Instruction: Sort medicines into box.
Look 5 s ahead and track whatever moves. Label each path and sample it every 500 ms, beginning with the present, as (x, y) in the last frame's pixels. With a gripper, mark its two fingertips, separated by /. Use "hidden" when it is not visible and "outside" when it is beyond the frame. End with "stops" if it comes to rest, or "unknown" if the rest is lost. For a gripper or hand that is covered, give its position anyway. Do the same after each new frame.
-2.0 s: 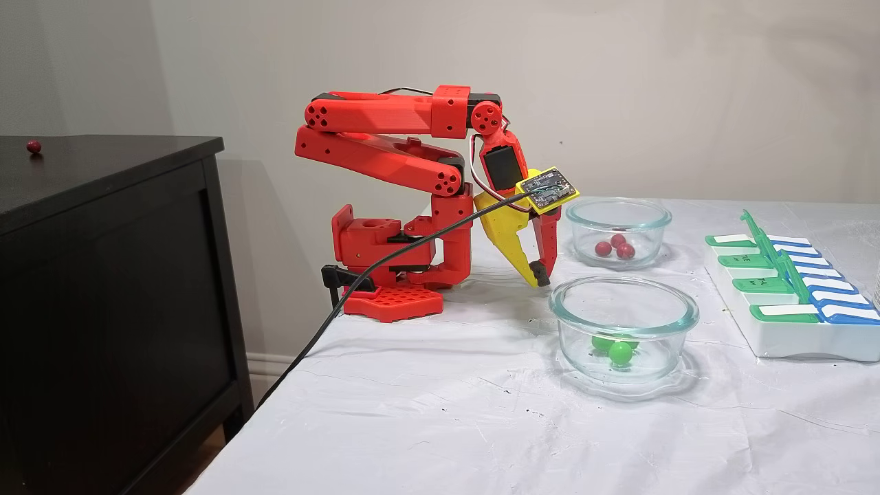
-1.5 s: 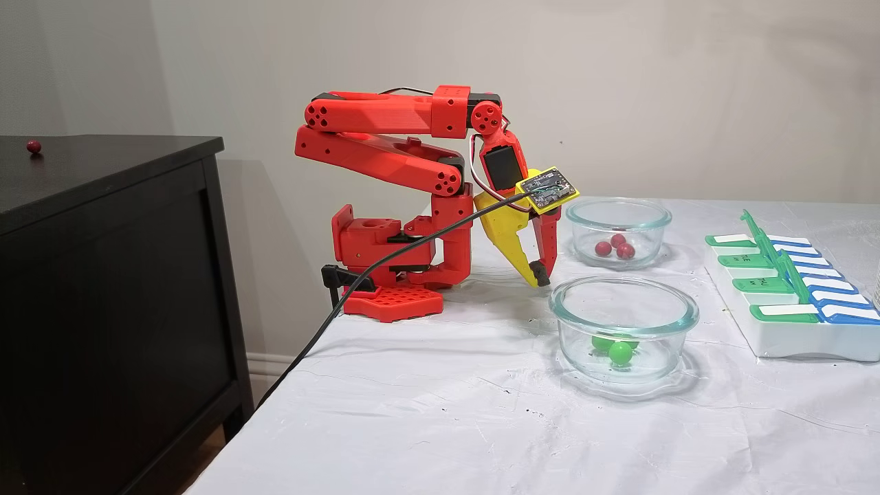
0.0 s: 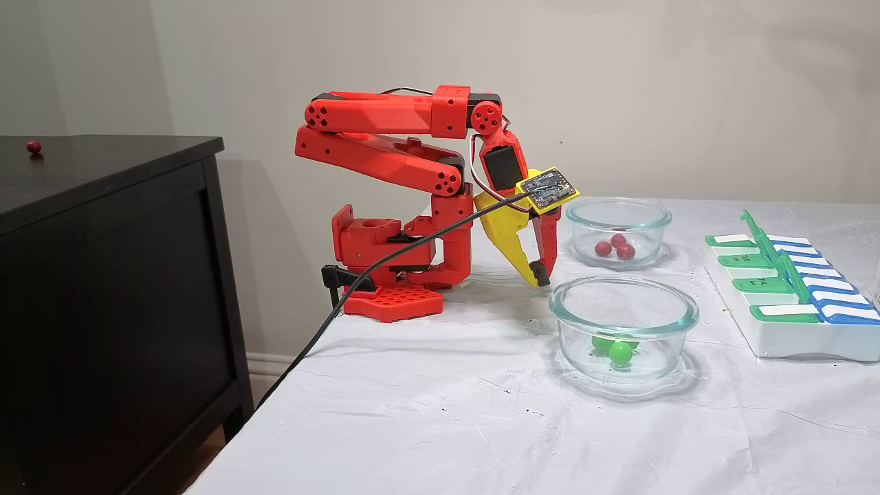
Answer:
yellow and red gripper: (535, 286)/(545, 283) (535, 286)/(545, 283) (552, 258)/(561, 255) (580, 211)/(589, 207) (608, 164)/(617, 159) (605, 181)/(616, 178) (601, 198)/(618, 196) (597, 215)/(620, 214) (597, 226)/(628, 223) (598, 233)/(636, 227) (596, 241)/(632, 235)

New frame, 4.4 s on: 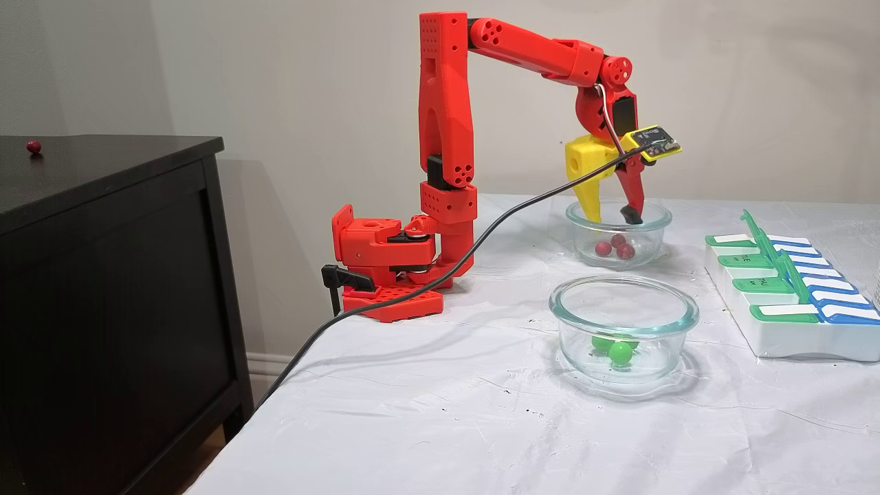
red ball: (617, 242) (617, 242) (617, 242) (617, 242) (615, 242) (613, 242) (610, 242) (599, 226) (628, 189) (673, 185) (711, 207)
yellow and red gripper: (598, 231)/(637, 226) (597, 239)/(633, 233) (595, 247)/(630, 241) (597, 249)/(630, 242) (596, 249)/(625, 243) (596, 250)/(621, 245) (595, 250)/(616, 246) (587, 234)/(607, 231) (618, 197)/(638, 194) (664, 194)/(685, 189) (702, 218)/(725, 211)

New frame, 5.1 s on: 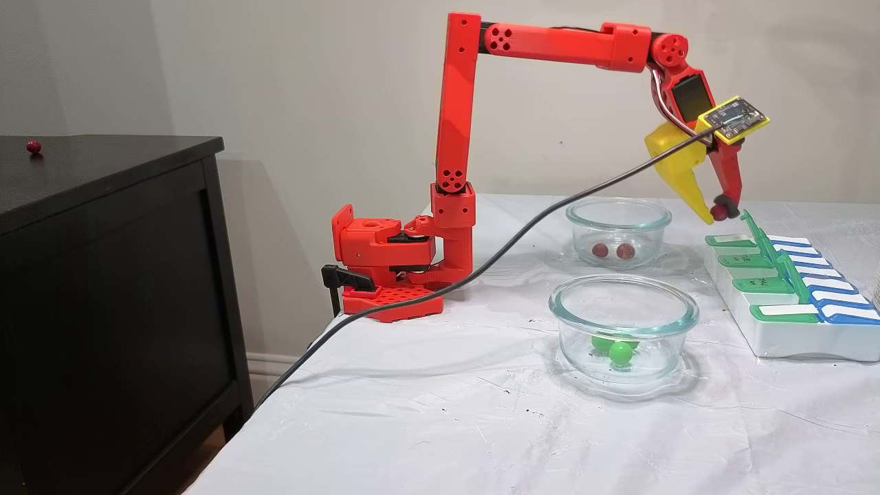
red ball: (600, 250) (600, 250) (600, 250) (600, 250) (600, 250) (600, 250) (600, 250) (602, 250) (602, 249) (611, 220) (663, 191)
yellow and red gripper: (710, 223)/(733, 216) (715, 236)/(744, 226) (718, 246)/(753, 232) (641, 202)/(652, 199) (605, 212)/(617, 209) (598, 233)/(613, 230) (597, 249)/(616, 242) (601, 257)/(620, 247) (599, 257)/(614, 250) (607, 228)/(620, 224) (656, 202)/(677, 196)

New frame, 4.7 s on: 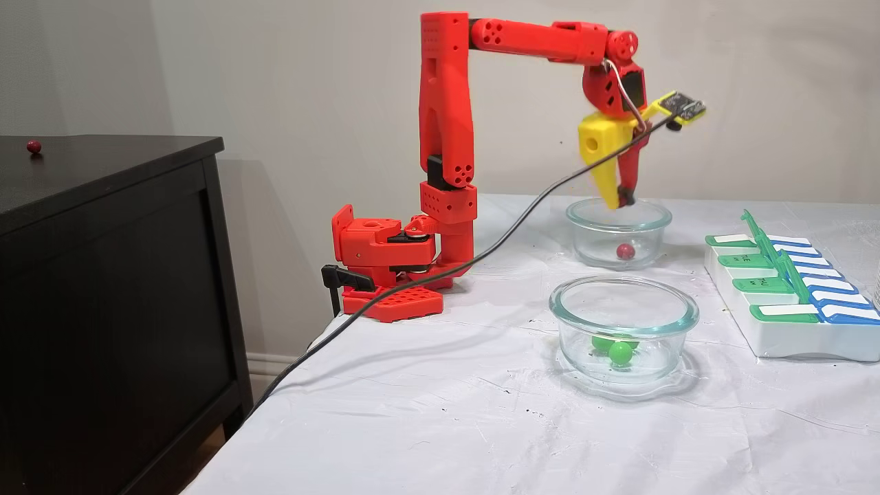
red ball: (617, 201) (693, 184) (719, 221) (734, 243) hidden hidden hidden hidden hidden hidden hidden
yellow and red gripper: (613, 209)/(627, 205) (685, 197)/(710, 190) (711, 234)/(735, 228) (724, 250)/(747, 245) (720, 236)/(738, 232) (716, 223)/(729, 219) (688, 229)/(705, 224) (655, 239)/(676, 234) (622, 250)/(648, 243) (618, 255)/(644, 249) (619, 259)/(643, 253)

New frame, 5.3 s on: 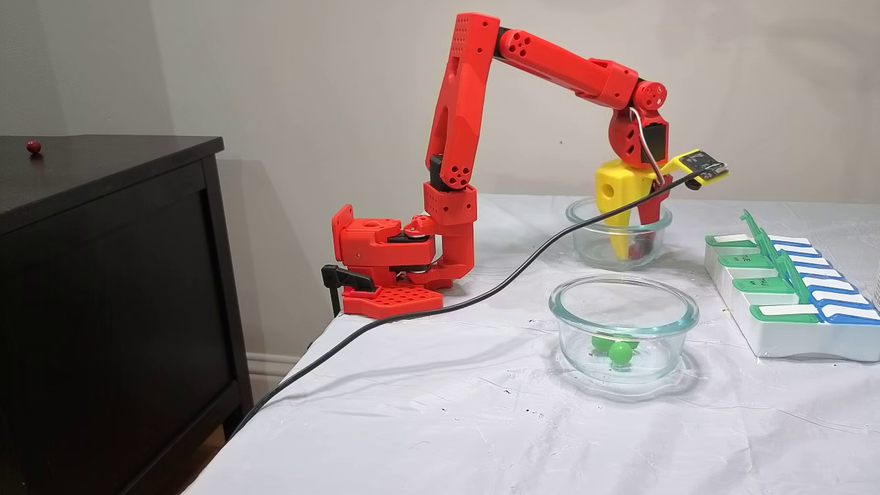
red ball: (633, 252) (634, 253) (638, 243) (641, 234) (658, 235) (693, 252) (728, 268) hidden hidden hidden hidden
yellow and red gripper: (623, 260)/(645, 253) (626, 261)/(645, 253) (629, 252)/(648, 245) (633, 242)/(650, 236) (649, 243)/(667, 238) (683, 260)/(705, 254) (717, 277)/(744, 271) (723, 282)/(749, 277) (712, 280)/(733, 277) (700, 278)/(716, 276) (655, 282)/(667, 281)

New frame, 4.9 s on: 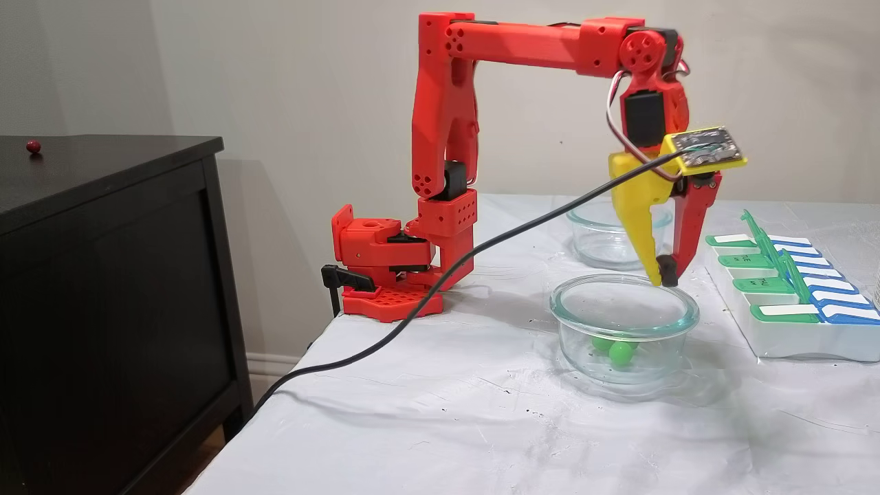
yellow and red gripper: (659, 286)/(671, 285) (641, 268)/(652, 265) (609, 289)/(638, 293) (596, 309)/(631, 318) (591, 322)/(632, 334) (599, 323)/(646, 338) (611, 332)/(659, 347) (613, 336)/(658, 351) (613, 339)/(653, 353) (610, 340)/(652, 354) (605, 341)/(652, 356)

